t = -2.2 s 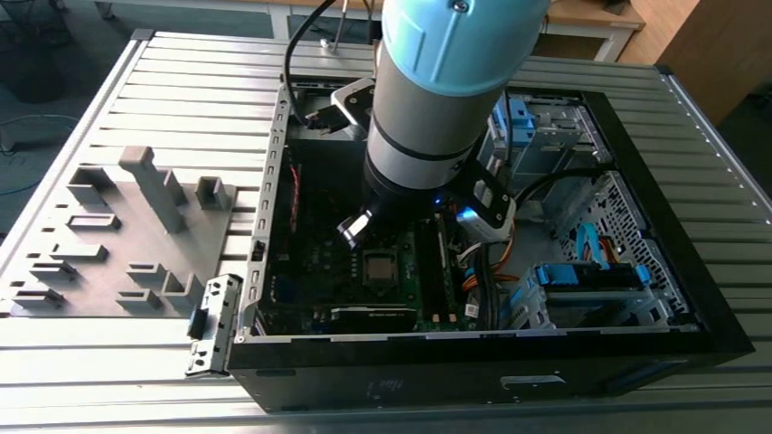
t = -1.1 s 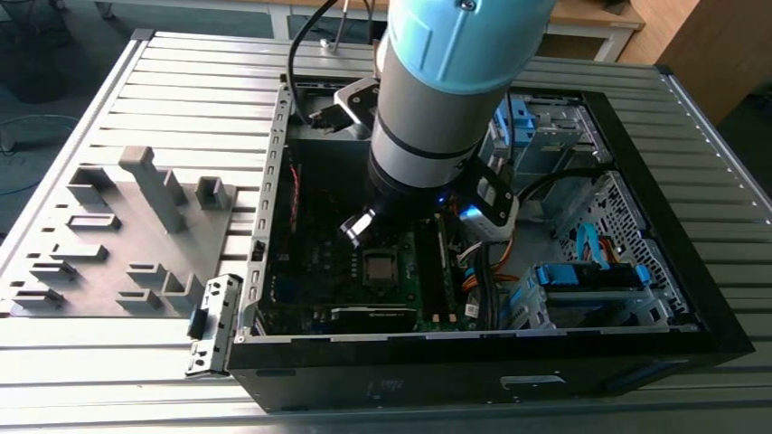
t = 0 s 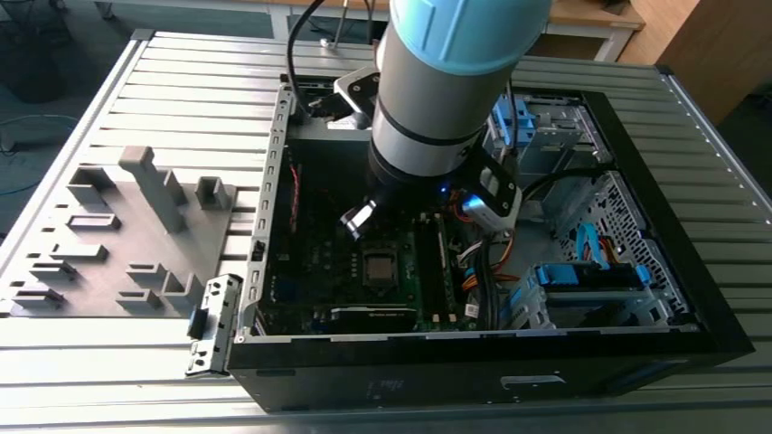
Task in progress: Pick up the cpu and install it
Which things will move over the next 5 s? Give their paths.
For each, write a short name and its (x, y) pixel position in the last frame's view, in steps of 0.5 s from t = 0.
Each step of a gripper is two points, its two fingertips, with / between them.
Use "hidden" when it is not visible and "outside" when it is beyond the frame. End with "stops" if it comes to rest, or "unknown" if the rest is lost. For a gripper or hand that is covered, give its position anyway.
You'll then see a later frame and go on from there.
gripper: (392, 235)/(391, 235) (391, 226)/(391, 226) (391, 217)/(390, 217) (391, 212)/(391, 212) (394, 209)/(394, 209) (398, 208)/(398, 208) stops

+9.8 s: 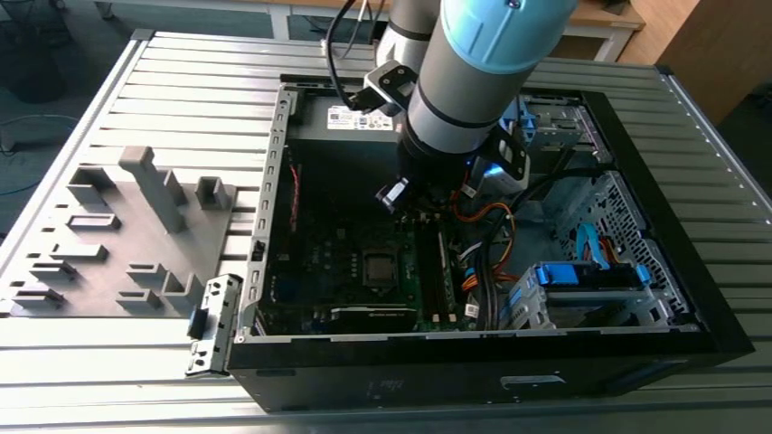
gripper: (410, 206)/(409, 206) (410, 207)/(409, 207) (410, 209)/(409, 210) (410, 211)/(409, 212) (409, 214)/(409, 214) (410, 217)/(409, 217) (410, 220)/(409, 220) (410, 225)/(410, 225) (411, 230)/(411, 231) stops

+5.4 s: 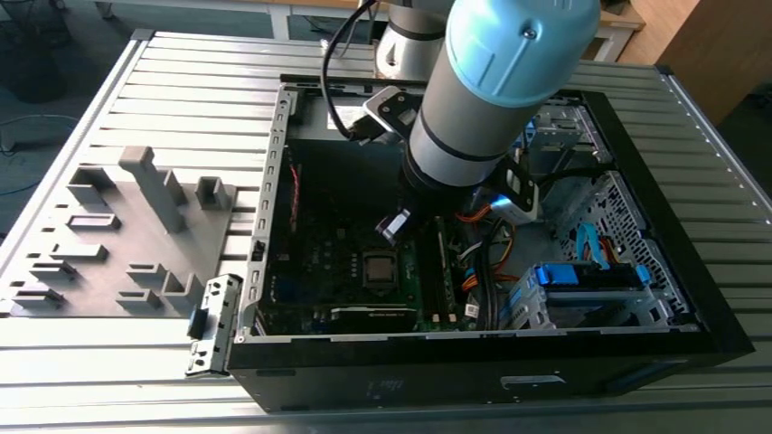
gripper: (411, 234)/(411, 234) (411, 237)/(411, 237) (411, 240)/(411, 241) (411, 244)/(411, 245) (411, 245)/(411, 246) (411, 249)/(411, 250) (411, 249)/(411, 249) (412, 243)/(412, 244) (413, 242)/(412, 242) (412, 245)/(412, 246) (411, 250)/(411, 250)

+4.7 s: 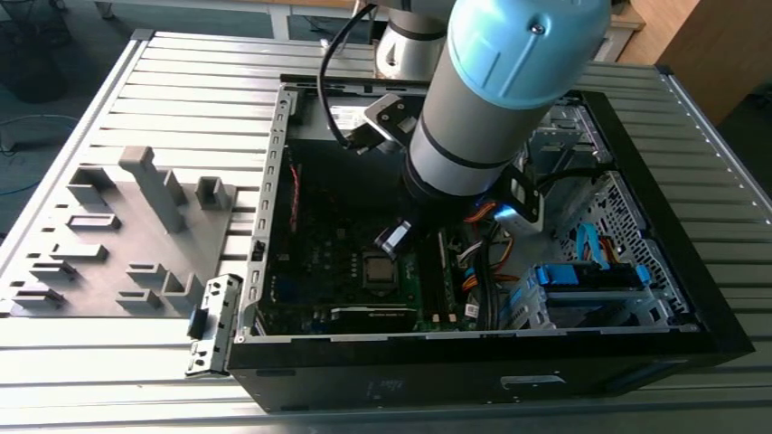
gripper: (412, 247)/(411, 247) (411, 251)/(411, 252) (410, 256)/(410, 256) (408, 261)/(407, 261) stops

